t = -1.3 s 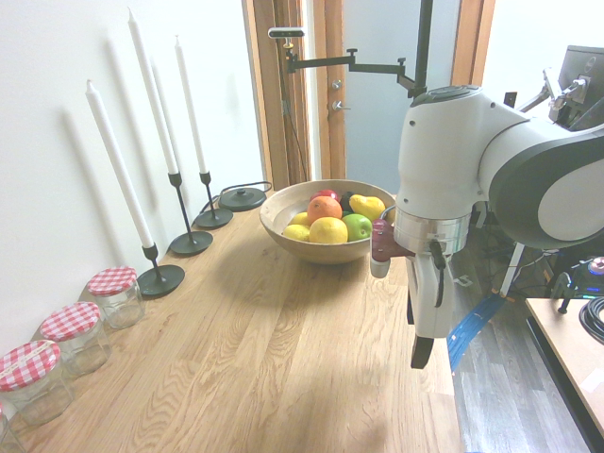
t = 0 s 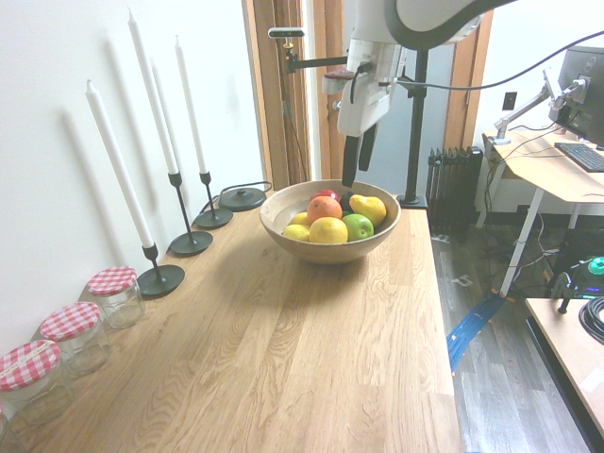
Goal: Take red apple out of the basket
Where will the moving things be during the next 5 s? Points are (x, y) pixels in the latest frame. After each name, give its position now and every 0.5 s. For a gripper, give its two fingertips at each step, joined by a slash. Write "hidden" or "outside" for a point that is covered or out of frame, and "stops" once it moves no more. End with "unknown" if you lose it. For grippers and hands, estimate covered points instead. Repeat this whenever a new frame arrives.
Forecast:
red apple: (326, 205) (326, 205) (326, 205) (326, 205) (326, 205) (326, 204) (327, 204) (325, 205) (310, 180) (287, 149) (265, 158)
gripper: (361, 167)/(348, 181) (353, 167)/(338, 177) (343, 168)/(327, 175) (344, 178)/(328, 184) (340, 197)/(324, 204) (327, 195)/(313, 202) (326, 200)/(312, 207) (323, 203)/(311, 209) (314, 185)/(302, 190) (286, 135)/(274, 141) (251, 148)/(239, 162)

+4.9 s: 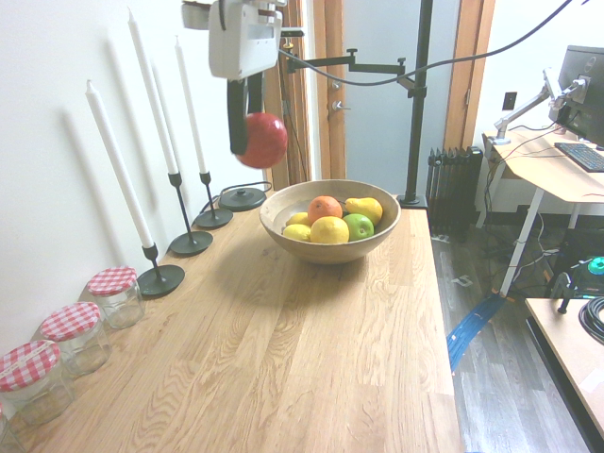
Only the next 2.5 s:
red apple: (261, 141) (286, 221) (300, 274) (294, 299) (287, 313) (284, 323)
gripper: (253, 135)/(241, 146) (279, 212)/(269, 231) (291, 262)/(282, 284) (288, 288)/(279, 312) (277, 300)/(269, 325) (275, 307)/(267, 333)

